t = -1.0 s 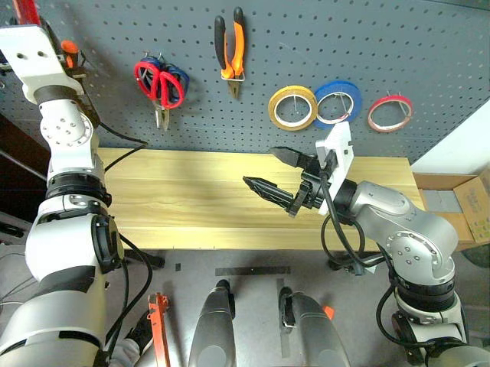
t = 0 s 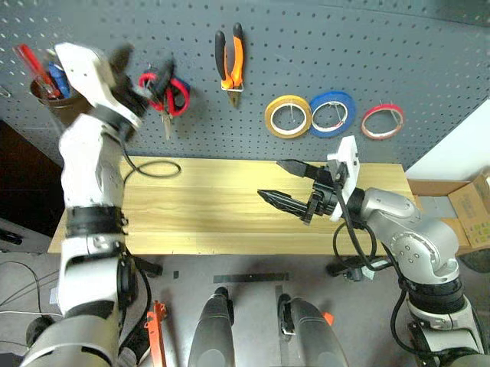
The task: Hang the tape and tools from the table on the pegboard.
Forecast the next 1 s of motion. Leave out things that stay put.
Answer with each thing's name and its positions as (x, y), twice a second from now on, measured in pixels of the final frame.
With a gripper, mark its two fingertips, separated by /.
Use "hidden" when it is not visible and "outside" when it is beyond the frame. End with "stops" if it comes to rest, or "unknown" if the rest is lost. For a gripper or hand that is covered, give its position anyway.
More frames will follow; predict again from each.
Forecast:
left gripper: (129, 45)/(171, 60) (200, 147)/(228, 160) (178, 179)/(210, 182)
right gripper: (257, 191)/(276, 162) (283, 196)/(302, 179) (330, 206)/(355, 200)

